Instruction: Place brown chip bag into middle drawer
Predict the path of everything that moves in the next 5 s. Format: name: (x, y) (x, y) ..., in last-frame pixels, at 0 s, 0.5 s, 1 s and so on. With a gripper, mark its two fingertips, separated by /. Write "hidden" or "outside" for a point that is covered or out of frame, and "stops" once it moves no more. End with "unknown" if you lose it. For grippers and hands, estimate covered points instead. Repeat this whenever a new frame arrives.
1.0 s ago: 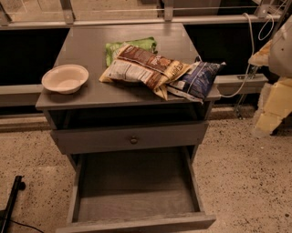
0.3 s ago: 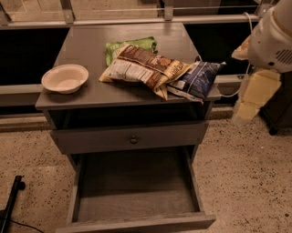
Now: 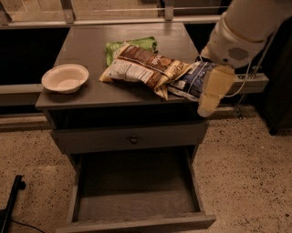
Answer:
brown chip bag: (144, 68) (144, 68) (144, 68) (143, 68) (142, 68) (141, 69) (138, 71) (135, 83) (132, 116) (132, 133) (132, 149)
robot gripper: (203, 114)/(202, 55) (162, 102)/(166, 51) (146, 93)/(151, 48) (150, 92)/(154, 56) (153, 91)/(157, 64) (155, 87)/(159, 69) (155, 78)/(158, 65) (157, 82)/(159, 72) (162, 112)/(163, 99) (161, 130)/(162, 116) (159, 149)/(161, 133)

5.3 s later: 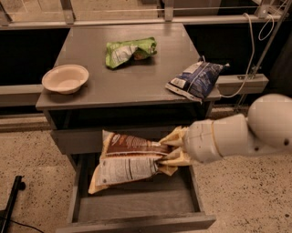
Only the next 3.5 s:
brown chip bag: (131, 159) (136, 176) (141, 188) (144, 192) (142, 188) (140, 186) (146, 192) (153, 198)
robot gripper: (158, 161)/(160, 144) (158, 179)/(159, 163) (160, 191)/(162, 178) (162, 196)/(164, 184) (159, 191)/(162, 180) (158, 188)/(160, 177) (156, 191)/(159, 174) (157, 200)/(161, 166)

